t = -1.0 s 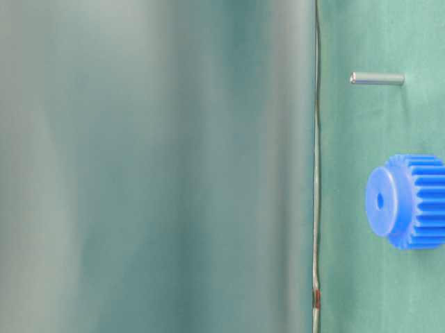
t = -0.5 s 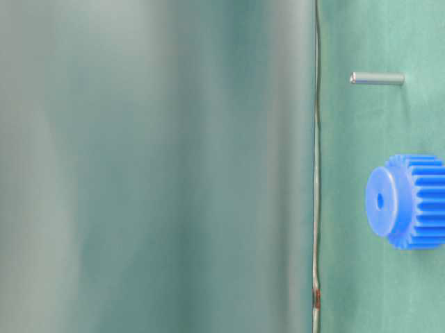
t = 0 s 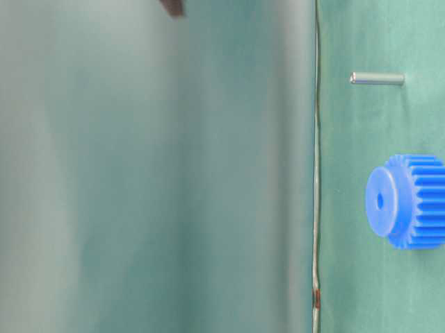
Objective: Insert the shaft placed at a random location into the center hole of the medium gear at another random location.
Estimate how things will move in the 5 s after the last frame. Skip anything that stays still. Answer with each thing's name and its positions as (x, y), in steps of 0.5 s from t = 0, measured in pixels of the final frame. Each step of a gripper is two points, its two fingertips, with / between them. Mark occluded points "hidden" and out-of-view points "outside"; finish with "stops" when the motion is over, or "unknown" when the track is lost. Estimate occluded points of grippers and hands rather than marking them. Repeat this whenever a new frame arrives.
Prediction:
small metal shaft: (378, 78) (378, 78) (378, 78) (378, 78) (376, 79) (356, 97) (329, 120) (302, 143) (308, 181) (335, 199) (376, 201)
black robot gripper: (178, 15)/(175, 14) (285, 69)/(272, 65) (355, 83)/(335, 76) (364, 83)/(353, 79) (361, 84)/(355, 81) (339, 101)/(334, 98) (310, 124)/(306, 121) (282, 146)/(279, 143) (287, 185)/(283, 182) (313, 203)/(309, 200) (355, 206)/(350, 201)

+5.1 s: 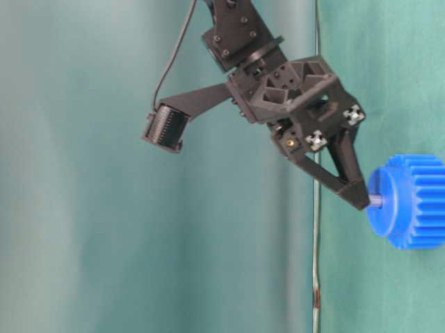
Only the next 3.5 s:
small metal shaft: (385, 201) (397, 201) stops
black robot gripper: (364, 206)/(359, 202) (376, 206)/(370, 201) (381, 208)/(367, 200) (349, 205)/(331, 194) (292, 199)/(275, 187) (249, 159)/(239, 149) (216, 97)/(216, 91) (207, 59)/(209, 49)

